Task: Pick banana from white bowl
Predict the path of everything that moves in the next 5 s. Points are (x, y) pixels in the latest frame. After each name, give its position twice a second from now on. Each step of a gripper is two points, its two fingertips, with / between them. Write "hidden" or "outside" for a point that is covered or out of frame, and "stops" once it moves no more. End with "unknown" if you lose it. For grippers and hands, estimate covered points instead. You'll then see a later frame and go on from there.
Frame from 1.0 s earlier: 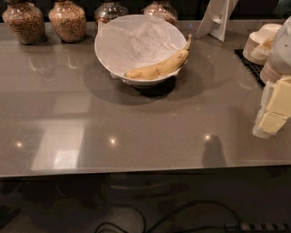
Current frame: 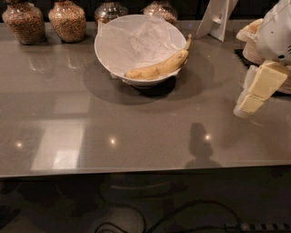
robot gripper: (241, 114)/(238, 36) (223, 102)/(223, 27) (206, 89)/(207, 17) (187, 78)/(190, 9) (167, 71)/(170, 5) (148, 63)/(151, 5) (143, 58)/(143, 20) (143, 59)/(143, 35) (145, 67)/(147, 45) (147, 71)/(149, 48) (146, 74)/(149, 51)

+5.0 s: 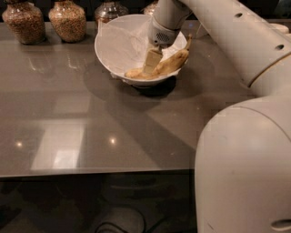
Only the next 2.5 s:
yellow banana: (162, 67) (162, 67) (162, 67) (162, 67) (162, 64) (163, 61)
robot gripper: (146, 74)/(149, 51) (149, 77)/(151, 53) (153, 78)/(153, 58) (155, 78)/(155, 63) (156, 76)/(156, 61) (156, 73)/(156, 58)

